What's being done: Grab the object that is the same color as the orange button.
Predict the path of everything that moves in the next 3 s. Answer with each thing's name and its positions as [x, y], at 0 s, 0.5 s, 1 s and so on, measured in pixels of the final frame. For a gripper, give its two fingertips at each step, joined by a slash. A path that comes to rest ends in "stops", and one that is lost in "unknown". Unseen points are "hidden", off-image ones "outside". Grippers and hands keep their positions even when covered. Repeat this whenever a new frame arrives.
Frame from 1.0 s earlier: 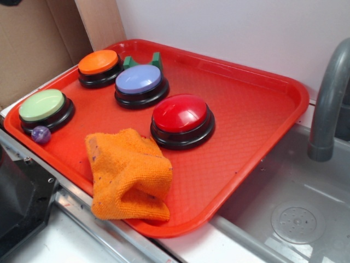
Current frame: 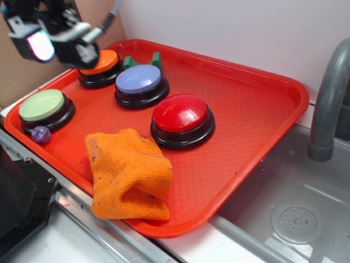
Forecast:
orange cloth: [129, 175] [129, 175] [129, 179] [128, 183] [127, 182] [121, 149] [95, 88]
robot's right gripper: [57, 66]/[92, 70] [119, 138]/[164, 145] [119, 173]/[170, 181] [122, 184]/[155, 188] [126, 182]/[143, 185] [129, 151]/[144, 156] [91, 68]/[104, 72]

